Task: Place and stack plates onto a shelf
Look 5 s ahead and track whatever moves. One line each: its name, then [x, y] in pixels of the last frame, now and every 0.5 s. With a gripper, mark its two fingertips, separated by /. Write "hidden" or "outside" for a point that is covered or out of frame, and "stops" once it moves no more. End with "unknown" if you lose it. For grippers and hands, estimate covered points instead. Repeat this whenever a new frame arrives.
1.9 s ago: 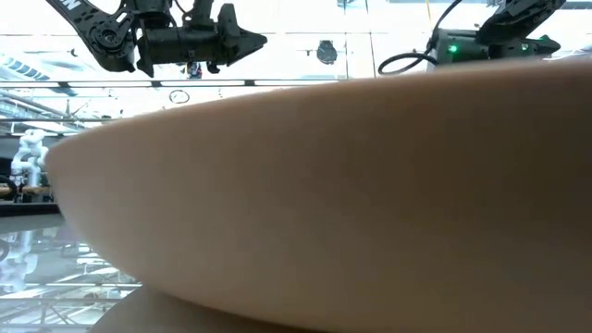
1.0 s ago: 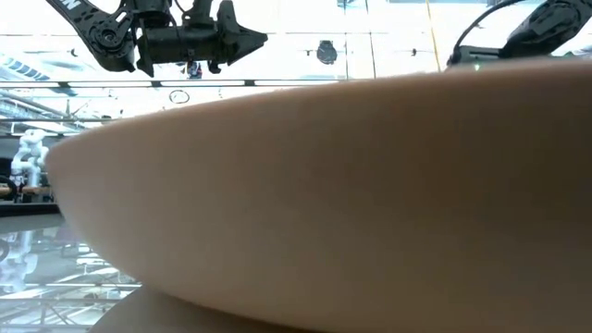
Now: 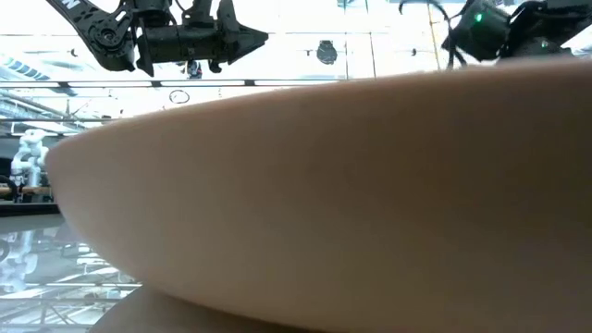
dark green plate: hidden [356, 46] [307, 33] [266, 69] hidden hidden hidden hidden hidden hidden hidden
robot's left gripper: [265, 40]/[268, 35] [244, 40]/[248, 36] [209, 22]/[212, 17] [204, 17]/[207, 12] [204, 16]/[207, 12] [204, 16]/[207, 11] [204, 16]/[207, 11] [207, 16]/[209, 11] [210, 9]/[212, 5] [246, 53]/[248, 50] [225, 106]/[228, 106]
robot's right gripper: [439, 155]/[439, 155] [382, 80]/[382, 80] [340, 48]/[340, 48] [297, 78]/[297, 78] [289, 104]/[289, 104] [289, 106]/[291, 108] [287, 97]/[289, 100] [283, 58]/[283, 60] [338, 28]/[338, 31] [395, 40]/[394, 43] [402, 54]/[401, 57]

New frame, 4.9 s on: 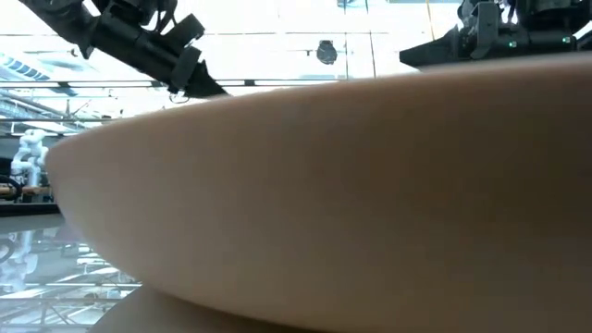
robot's left gripper: [231, 99]/[234, 99] [200, 136]/[202, 136] [179, 151]/[182, 151] [201, 142]/[202, 140] [191, 190]/[194, 190] [181, 210]/[189, 210] [206, 188]/[206, 188] [238, 89]/[238, 89] [237, 111]/[238, 111] [233, 124]/[233, 124] [220, 126]/[221, 126]

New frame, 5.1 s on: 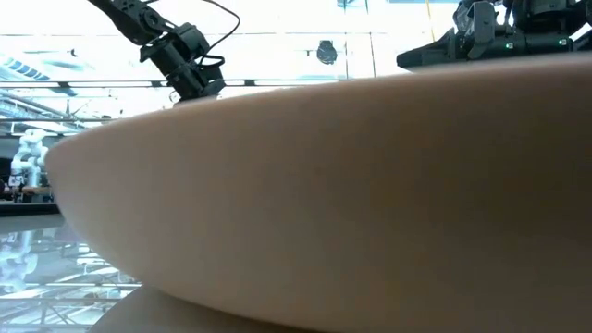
purple plate: hidden hidden hidden hidden hidden hidden hidden hidden hidden [100, 150] [181, 73]
robot's left gripper: [220, 126]/[221, 126] [221, 127]/[223, 127] [222, 126]/[227, 125] [205, 75]/[209, 72] [178, 129]/[180, 130] [146, 145]/[146, 149] [140, 161]/[141, 165] [133, 185]/[136, 188] [117, 214]/[119, 219] [97, 185]/[97, 185] [183, 8]/[183, 8]
robot's right gripper: [399, 58]/[398, 61] [399, 57]/[398, 61] [399, 57]/[398, 61] [399, 57]/[398, 61] [399, 55]/[398, 58] [400, 52]/[399, 56] [400, 52]/[399, 56] [400, 52]/[399, 55] [400, 50]/[399, 54] [400, 48]/[399, 52] [401, 44]/[399, 48]

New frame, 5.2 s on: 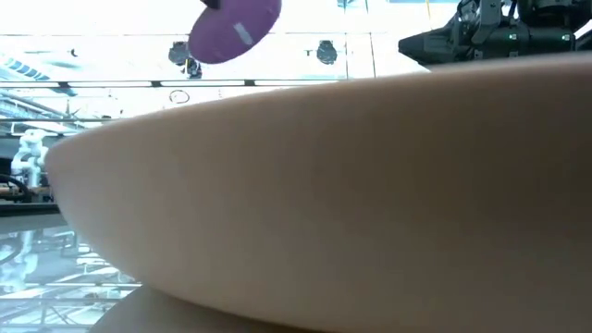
robot's left gripper: [220, 11]/[220, 11] [235, 98]/[234, 98] [239, 101]/[235, 102] [235, 22]/[235, 20] outside [260, 15]/[262, 6] [261, 17]/[263, 8] stops
robot's right gripper: [401, 43]/[399, 47] [401, 46]/[399, 50] [400, 48]/[399, 52] [388, 49]/[388, 52] [384, 65]/[383, 69] [391, 67]/[389, 71] [444, 105]/[438, 110] [565, 114]/[532, 135] outside outside outside

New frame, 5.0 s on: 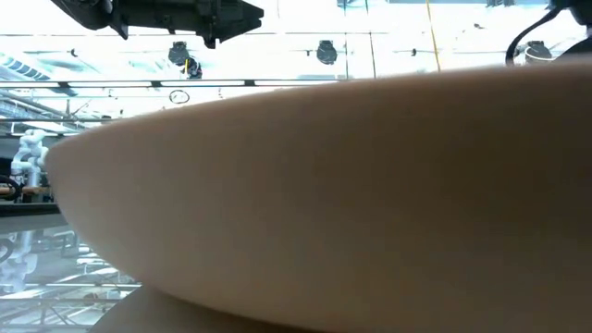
pale pink plate: [353, 196] [353, 196] [353, 196] [353, 196] [353, 196] [353, 196] [353, 196] [353, 196] [353, 196] [389, 144] [395, 89]
beige plate: hidden hidden [337, 92] [278, 78] [248, 95] [247, 106] [247, 106] [247, 106] [247, 106] hidden hidden
robot's left gripper: [261, 22]/[263, 13] [261, 20]/[263, 12] outside [207, 2]/outside [209, 5]/outside [213, 11]/[217, 4] [241, 48]/[228, 44] [206, 71]/[162, 86] [224, 126]/[171, 162] [240, 202]/[190, 236] [278, 129]/[276, 131]
robot's right gripper: outside [447, 125]/[447, 125] [353, 37]/[353, 37] [305, 59]/[305, 59] [292, 95]/[293, 96] [292, 69]/[298, 76] [332, 22]/[335, 31] [376, 29]/[376, 40] stops

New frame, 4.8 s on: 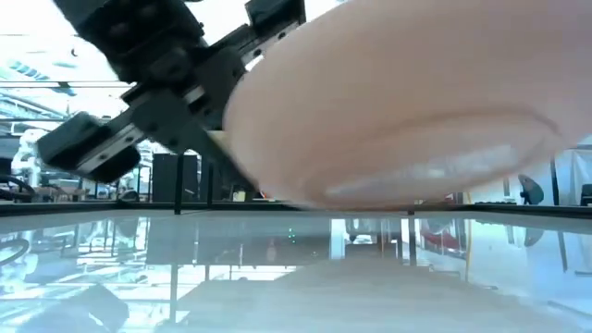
pale pink plate: [421, 97] [344, 72] [267, 46] [261, 85] [253, 102] [248, 103] stops
robot's left gripper: [253, 181]/[250, 183] [288, 44]/[287, 44] [252, 56]/[251, 57] [226, 99]/[226, 99] [234, 73]/[227, 75] [232, 3]/outside outside [172, 27]/[169, 21] [171, 50]/[169, 45] [171, 70]/[169, 63] [170, 86]/[169, 84]
robot's right gripper: [380, 29]/[378, 42] [380, 32]/[378, 45] [379, 38]/[378, 51] [378, 41]/[378, 53] [378, 44]/[378, 56] [388, 27]/[384, 40] [423, 29]/[420, 41] [448, 28]/[442, 42] [447, 69]/[442, 78] [450, 59]/[449, 61] [445, 79]/[445, 79]

